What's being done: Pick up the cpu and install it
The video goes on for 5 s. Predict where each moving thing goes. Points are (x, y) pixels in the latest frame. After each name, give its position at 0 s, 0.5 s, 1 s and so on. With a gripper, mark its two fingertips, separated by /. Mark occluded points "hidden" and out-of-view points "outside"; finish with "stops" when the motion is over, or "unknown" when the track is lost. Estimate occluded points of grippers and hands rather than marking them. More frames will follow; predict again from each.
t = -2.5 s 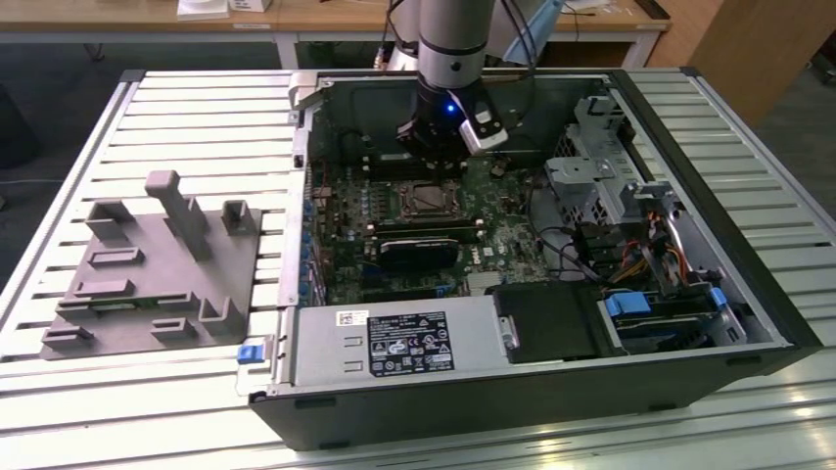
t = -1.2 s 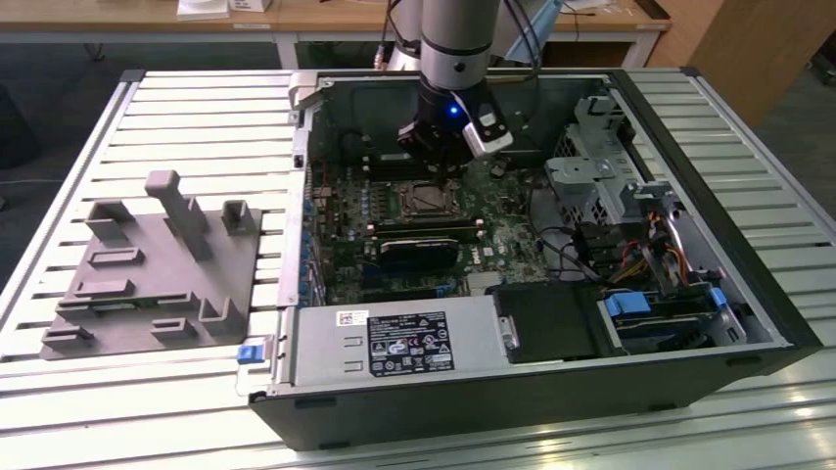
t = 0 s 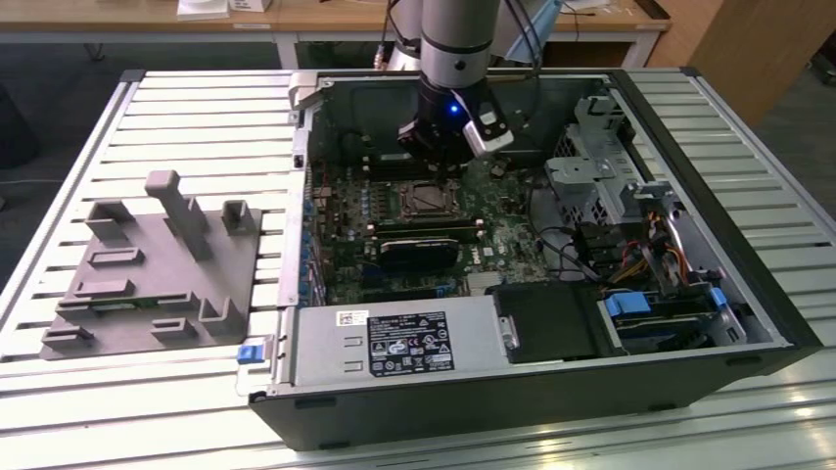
gripper: (443, 196)/(443, 196) (443, 196)/(443, 196) (443, 192)/(443, 192) (444, 193)/(443, 193) (445, 196)/(444, 196) (445, 198)/(445, 198) (446, 196)/(445, 196) (446, 194)/(445, 194) (447, 198)/(446, 198) (448, 202)/(447, 202) (451, 213)/(450, 213)

